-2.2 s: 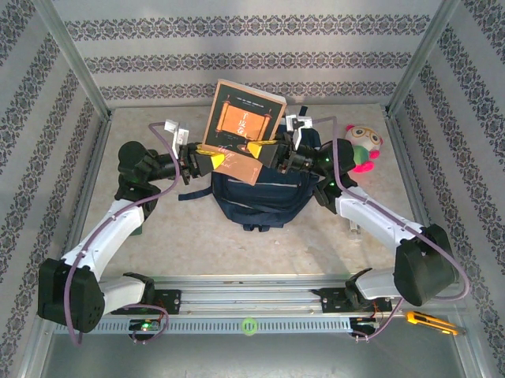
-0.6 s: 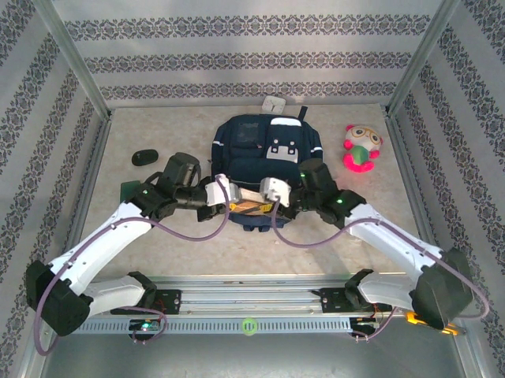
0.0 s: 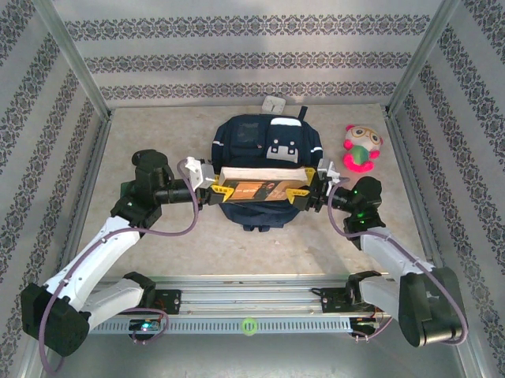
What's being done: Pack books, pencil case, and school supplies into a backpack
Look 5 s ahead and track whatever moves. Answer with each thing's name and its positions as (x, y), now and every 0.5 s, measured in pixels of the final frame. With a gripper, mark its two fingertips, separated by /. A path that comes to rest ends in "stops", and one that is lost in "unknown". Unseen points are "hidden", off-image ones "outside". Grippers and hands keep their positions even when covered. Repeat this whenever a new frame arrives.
orange and dark book: (264, 184) (269, 176) (298, 171) (327, 167) (328, 172) (314, 167) (333, 152) (323, 163) (288, 178) (263, 176) (249, 169)
navy blue backpack: (264, 170) (264, 170) (264, 170) (264, 170) (264, 168) (246, 175) (238, 174) stops
left gripper: (234, 190)/(231, 181) (239, 186)/(233, 162) (256, 192)/(252, 172) (274, 198)/(272, 182) (274, 194)/(274, 190) (259, 187)/(257, 184) (258, 168)/(255, 164) (253, 152)/(250, 149) (250, 143)/(248, 140) stops
right gripper: (286, 191)/(302, 169) (283, 187)/(288, 182) (305, 184)/(309, 183) (327, 181)/(331, 184) (327, 182)/(331, 185) (316, 173)/(320, 176) (329, 163)/(332, 167) (322, 173)/(326, 177) (290, 181)/(293, 184) (267, 177)/(269, 180) (254, 173)/(257, 176)

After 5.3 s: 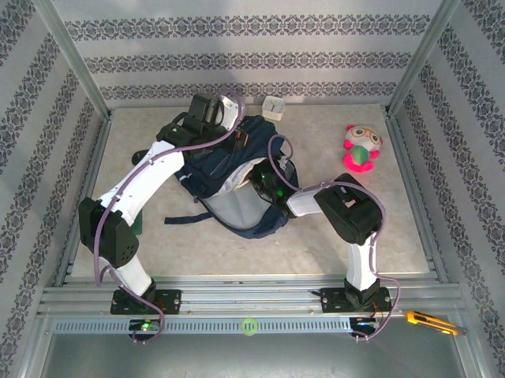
navy blue backpack: (236, 175) (234, 175) (234, 177) (235, 177) (238, 177) (239, 175) (239, 174) (248, 169) (253, 167) (252, 167) (247, 165)
left gripper: (248, 139)/(245, 136) (246, 147)/(243, 144) (235, 161)/(234, 156) (219, 180)/(217, 175) (219, 174)/(218, 168) (199, 172)/(197, 166) (190, 175)/(189, 170) (202, 195)/(198, 186) (210, 196)/(206, 186) (219, 194)/(213, 186) (231, 203)/(223, 190)
right gripper: (247, 170)/(249, 173) (263, 177)/(270, 169) (274, 170)/(279, 161) (264, 187)/(266, 179) (254, 200)/(255, 192) (225, 224)/(226, 213) (217, 230)/(216, 221) (249, 204)/(250, 199) (261, 195)/(262, 191) (258, 195)/(259, 191) (251, 196)/(253, 192)

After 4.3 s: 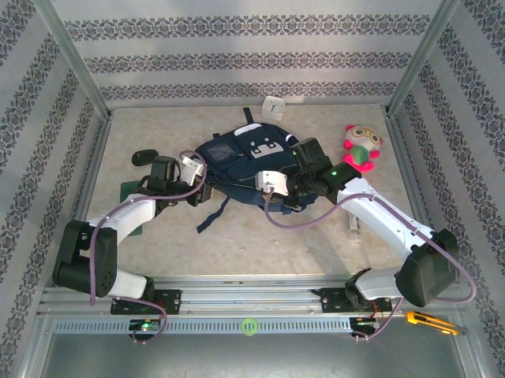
navy blue backpack: (256, 167) (248, 167) (246, 162) (249, 169) (252, 174) (252, 175) (252, 175) (252, 175) (252, 174) (253, 174) (247, 176)
left gripper: (214, 193)/(211, 184) (226, 196)/(217, 188) (238, 213)/(231, 193) (236, 211)/(233, 198) (240, 207)/(239, 202) (241, 206)/(240, 202) (242, 206)/(241, 202) (243, 205)/(242, 201) (243, 204)/(242, 200) (243, 204)/(242, 200) (237, 208)/(236, 204)
right gripper: (264, 194)/(265, 190) (250, 196)/(251, 192) (253, 196)/(256, 192) (264, 207)/(266, 203) (265, 211)/(267, 194) (258, 220)/(260, 205) (246, 218)/(248, 208) (244, 208)/(245, 204) (243, 206)/(244, 202) (258, 209)/(259, 206) (272, 213)/(273, 209)

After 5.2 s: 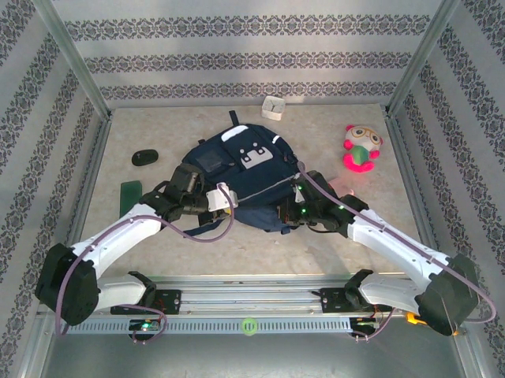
navy blue backpack: (245, 176) (245, 179) (245, 180) (245, 180) (245, 180) (245, 180) (241, 180) (237, 181) (236, 183) (233, 185) (231, 188)
left gripper: (235, 209)/(234, 206) (247, 223)/(245, 212) (265, 228)/(264, 223) (267, 228)/(265, 224) (267, 228)/(265, 224) (266, 229)/(265, 223) (264, 230)/(262, 221) (261, 231)/(260, 218) (257, 224)/(256, 219) (247, 230)/(245, 215) (242, 234)/(241, 216)
right gripper: (277, 214)/(278, 210) (280, 222)/(281, 217) (281, 226)/(282, 221) (276, 225)/(276, 220) (275, 222)/(276, 218) (279, 221)/(280, 217) (277, 224)/(278, 220) (276, 226)/(277, 222) (277, 223)/(278, 219) (268, 228)/(269, 223) (266, 228)/(267, 224)

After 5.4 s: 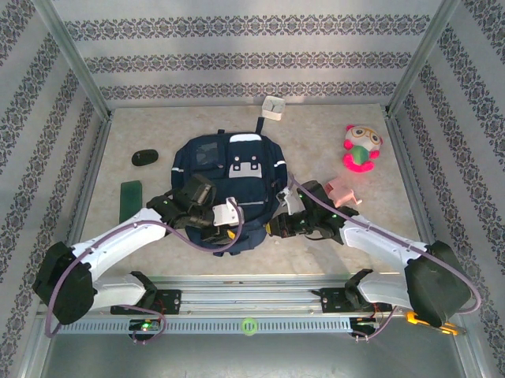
left gripper: (238, 236)/(238, 217) (257, 227)/(255, 217) (252, 225)/(249, 215) (241, 226)/(238, 213) (235, 228)/(232, 212) (232, 234)/(229, 208) (229, 236)/(226, 203) (227, 212)/(226, 207) (228, 205)/(227, 201) (230, 205)/(229, 200) (241, 213)/(237, 192)
right gripper: (265, 229)/(266, 225) (270, 225)/(271, 221) (272, 216)/(273, 212) (273, 204)/(274, 201) (275, 201)/(275, 196) (266, 217)/(266, 212) (256, 231)/(258, 225) (263, 215)/(273, 205) (256, 211)/(266, 194) (242, 202)/(245, 193) (245, 204)/(249, 195)

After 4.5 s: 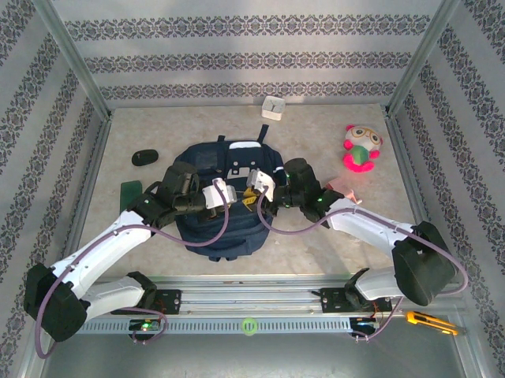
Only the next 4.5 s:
left gripper: (230, 205)/(229, 200) (241, 213)/(238, 192) (238, 201)/(237, 196) (228, 195)/(226, 192) (228, 194)/(226, 191) (229, 192)/(228, 189) (231, 190)/(229, 187) (239, 189)/(237, 186) (243, 191)/(241, 188) (245, 188)/(244, 185)
right gripper: (242, 202)/(245, 193) (245, 204)/(249, 195) (260, 190)/(264, 175) (279, 186)/(288, 168) (270, 187)/(274, 171) (266, 187)/(269, 175) (267, 185)/(270, 179) (263, 200)/(265, 195) (262, 205)/(264, 200) (261, 198)/(264, 193)

